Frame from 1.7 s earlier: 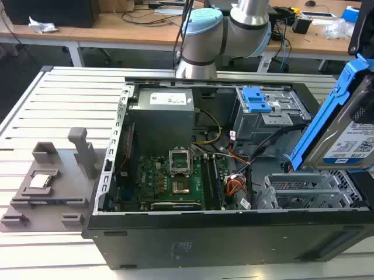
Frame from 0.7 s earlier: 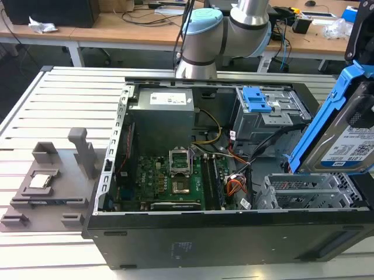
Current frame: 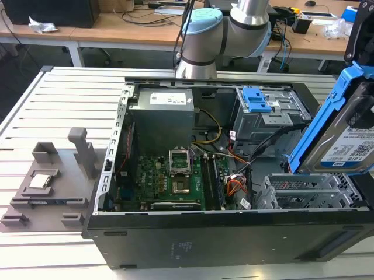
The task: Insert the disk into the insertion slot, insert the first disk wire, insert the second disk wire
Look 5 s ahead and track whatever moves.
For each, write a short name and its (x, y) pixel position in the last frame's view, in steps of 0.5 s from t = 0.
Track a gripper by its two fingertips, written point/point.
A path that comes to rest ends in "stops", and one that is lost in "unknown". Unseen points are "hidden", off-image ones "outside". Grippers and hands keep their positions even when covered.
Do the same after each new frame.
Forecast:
hard disk in blue caddy: (348, 127) (346, 129) (344, 131) (342, 134) (340, 137) (338, 139) (336, 142) (334, 144) (333, 146) (331, 148) (330, 150)
gripper: (345, 106)/(358, 121) (344, 108)/(356, 123) (341, 111)/(353, 127) (338, 114)/(350, 130) (336, 118)/(347, 133) (334, 121)/(345, 136) (332, 123)/(343, 139) (330, 126)/(341, 142) (328, 129)/(339, 144) (327, 131)/(337, 146) (326, 132)/(336, 148)

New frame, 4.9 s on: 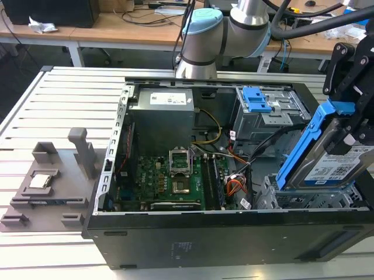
hard disk in blue caddy: (330, 149) (329, 151) (328, 152) (326, 153) (325, 152) (323, 149) (322, 151) (320, 153) (319, 154) (317, 157) (316, 159)
gripper: (326, 132)/(336, 147) (325, 133)/(335, 149) (324, 135)/(334, 151) (323, 137)/(332, 153) (319, 133)/(328, 147) (317, 132)/(326, 147) (316, 134)/(325, 148) (314, 137)/(323, 152) (313, 139)/(321, 154) (312, 141)/(320, 156) (310, 144)/(318, 158)

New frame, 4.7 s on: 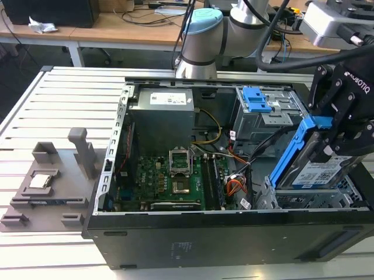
hard disk in blue caddy: (317, 157) (315, 160) (314, 162) (312, 164) (307, 172) (300, 184) (296, 191) stops
gripper: (311, 142)/(319, 157) (309, 145)/(317, 160) (307, 148)/(315, 162) (307, 150)/(314, 164) (306, 149)/(314, 164) (306, 148)/(315, 165) (310, 156)/(310, 157) (310, 157)/(310, 157) (311, 159)/(311, 160) (320, 163)/(320, 164) (325, 164)/(325, 164)

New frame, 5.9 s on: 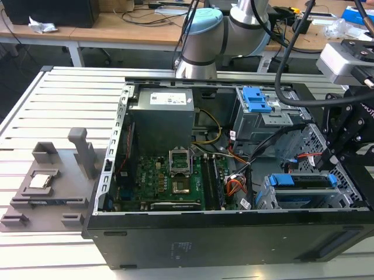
gripper: (325, 164)/(326, 164) (325, 163)/(326, 164) (322, 157)/(330, 171) (319, 148)/(327, 161) (319, 144)/(327, 156) (320, 143)/(330, 156) (324, 146)/(334, 158) (324, 147)/(335, 158) (323, 145)/(334, 156) (324, 144)/(335, 155) (325, 148)/(337, 158)

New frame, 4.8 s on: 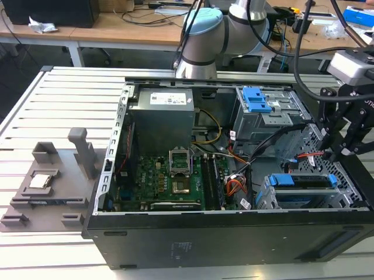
multicolored disk power cable: (313, 155) (312, 155) (312, 154) (312, 154) (312, 156) (312, 162) (313, 167) (314, 173) stops
gripper: (325, 146)/(336, 157) (326, 149)/(336, 158) (329, 152)/(333, 155) (330, 151)/(333, 154) (327, 151)/(330, 154) (329, 165)/(332, 169) (331, 175)/(335, 179) (333, 181)/(337, 185) (333, 181)/(337, 185) (332, 181)/(335, 185) (331, 180)/(333, 184)

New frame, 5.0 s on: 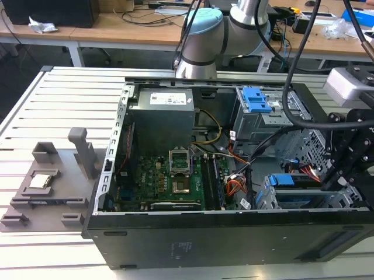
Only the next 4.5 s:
multicolored disk power cable: (313, 174) (312, 174) (312, 174) (311, 172) (310, 170) (309, 168) stops
gripper: (331, 180)/(333, 184) (330, 180)/(332, 184) (329, 179)/(330, 183) (329, 179)/(330, 183) (324, 172)/(326, 176) (324, 172)/(326, 176) stops

